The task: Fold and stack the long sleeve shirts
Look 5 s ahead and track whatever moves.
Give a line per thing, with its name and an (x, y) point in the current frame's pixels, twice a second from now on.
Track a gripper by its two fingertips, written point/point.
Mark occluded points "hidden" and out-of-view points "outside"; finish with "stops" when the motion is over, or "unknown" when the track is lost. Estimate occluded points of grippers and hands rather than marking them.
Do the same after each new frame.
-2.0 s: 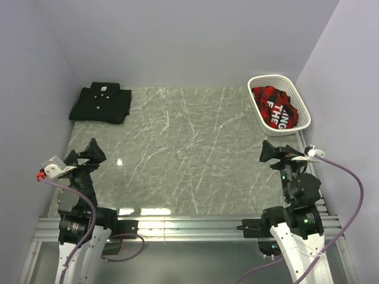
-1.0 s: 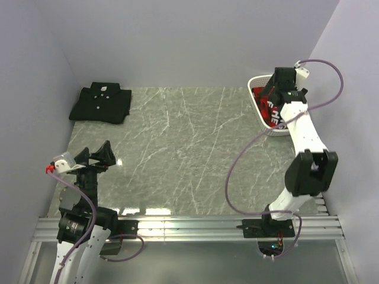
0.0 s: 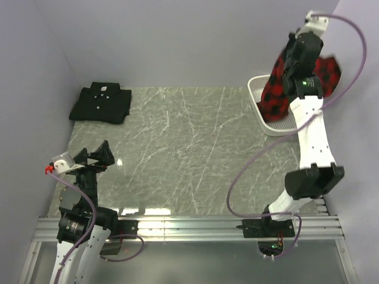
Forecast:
red and black plaid shirt: (294, 83) (220, 74) (184, 163) (187, 173) (188, 172) (188, 169) (180, 161) (179, 160) stops
robot's left gripper: (86, 148)/(105, 140) (86, 148)/(105, 140) (90, 147)/(109, 139) (118, 144)/(136, 136) (148, 158)/(164, 153) (152, 153)/(168, 145) (149, 119)/(167, 116) (191, 176)/(204, 190) (189, 191)/(198, 204) (194, 198)/(195, 198) (195, 194)/(195, 194)
robot's right gripper: (293, 43)/(293, 43) outside (221, 133)/(233, 132) (225, 150)/(238, 152) (239, 153)/(250, 158) (229, 159)/(239, 164) (234, 142)/(245, 148) (242, 139)/(253, 147) (242, 141)/(253, 149) (239, 144)/(249, 152) (239, 143)/(248, 150)

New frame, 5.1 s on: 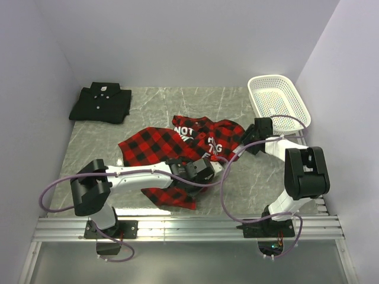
red and black plaid shirt: (177, 158) (179, 150) (185, 143) (196, 139) (208, 135) (209, 133) (193, 136) (189, 137) stops
robot's left gripper: (195, 192)/(195, 192) (191, 181)/(191, 181) (180, 137)/(180, 137) (170, 95)/(170, 95) (165, 97)/(165, 97) (146, 92)/(146, 92) (116, 94)/(135, 90) (128, 123)/(147, 119) (131, 137)/(150, 134) (130, 136)/(148, 134) (128, 136)/(147, 133)
robot's right gripper: (238, 142)/(246, 149) (239, 146)/(239, 146) (263, 89)/(263, 89) (315, 61)/(315, 61) (322, 65)/(322, 65) (244, 67)/(244, 67) (222, 63)/(239, 64) (248, 116)/(259, 121) (261, 141)/(270, 147) (259, 148)/(267, 155) (262, 151)/(262, 151)

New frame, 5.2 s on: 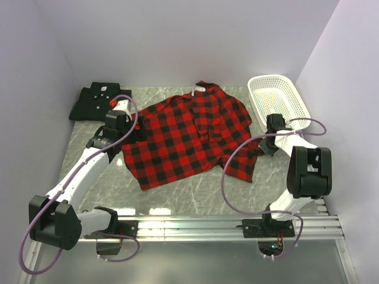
robot's left gripper: (128, 136)/(147, 133) (128, 136)/(147, 133) (126, 136)/(145, 132) (127, 137)/(146, 134) (134, 147)/(151, 142) (141, 154)/(157, 147) (144, 155)/(160, 149) (139, 151)/(156, 146) (137, 150)/(155, 146) (138, 154)/(155, 149) (139, 156)/(155, 150)
robot's right gripper: (264, 153)/(264, 153) (278, 150)/(278, 150) (305, 139)/(305, 139) (285, 152)/(296, 159) (250, 145)/(260, 150) (215, 135)/(225, 136) (199, 138)/(208, 138) (200, 131)/(200, 131) (170, 75)/(181, 75) (206, 111)/(219, 113) (233, 161)/(240, 163)

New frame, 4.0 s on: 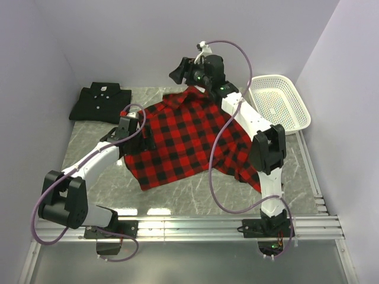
robot's left gripper: (137, 150)/(155, 146) (138, 155)/(155, 149) (139, 156)/(155, 150) (137, 160)/(154, 154) (132, 172)/(147, 163) (133, 175)/(142, 168) (127, 166)/(129, 164) (125, 154)/(125, 154) (120, 146)/(121, 145) (120, 169)/(132, 158) (131, 183)/(141, 175)
robot's right gripper: (170, 75)/(182, 75) (209, 115)/(222, 117) (234, 162)/(241, 165) (239, 175)/(246, 178) (242, 152)/(255, 159) stops

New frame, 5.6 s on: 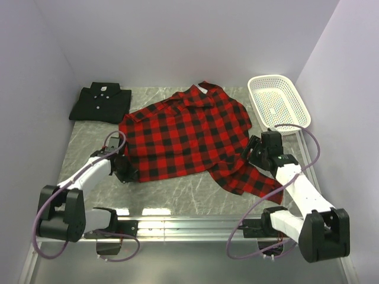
robot's left gripper: (136, 179)/(136, 179) (135, 174)/(135, 174) (134, 177)/(134, 177) (132, 173)/(132, 173) (130, 159)/(130, 159) (129, 158)/(130, 157) (126, 155)/(130, 152) (115, 148)/(129, 136) (142, 152)/(151, 145) (132, 161)/(138, 151) (120, 161)/(131, 147)
robot's right gripper: (241, 155)/(254, 162) (244, 164)/(244, 164) (251, 165)/(251, 165) (255, 152)/(255, 152) (247, 140)/(247, 140) (240, 133)/(240, 133) (233, 122)/(242, 125) (226, 123)/(237, 127) (178, 145)/(185, 148) (187, 150)/(194, 154) (212, 138)/(223, 143)

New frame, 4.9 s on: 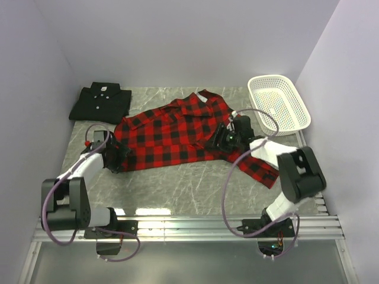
red and black plaid shirt: (190, 137) (189, 137) (188, 137) (188, 136) (185, 134) (184, 133) stops
robot's left gripper: (124, 166)/(132, 154) (112, 146)/(127, 134) (115, 146)/(132, 137) stops
robot's right gripper: (205, 144)/(213, 148) (252, 145)/(267, 156) (265, 169)/(276, 181) (267, 176)/(271, 180) (267, 150)/(268, 151) (241, 93)/(242, 93) (223, 69)/(224, 70) (203, 67)/(203, 67) (195, 69)/(196, 69) (186, 73)/(187, 73) (187, 72)/(188, 72)

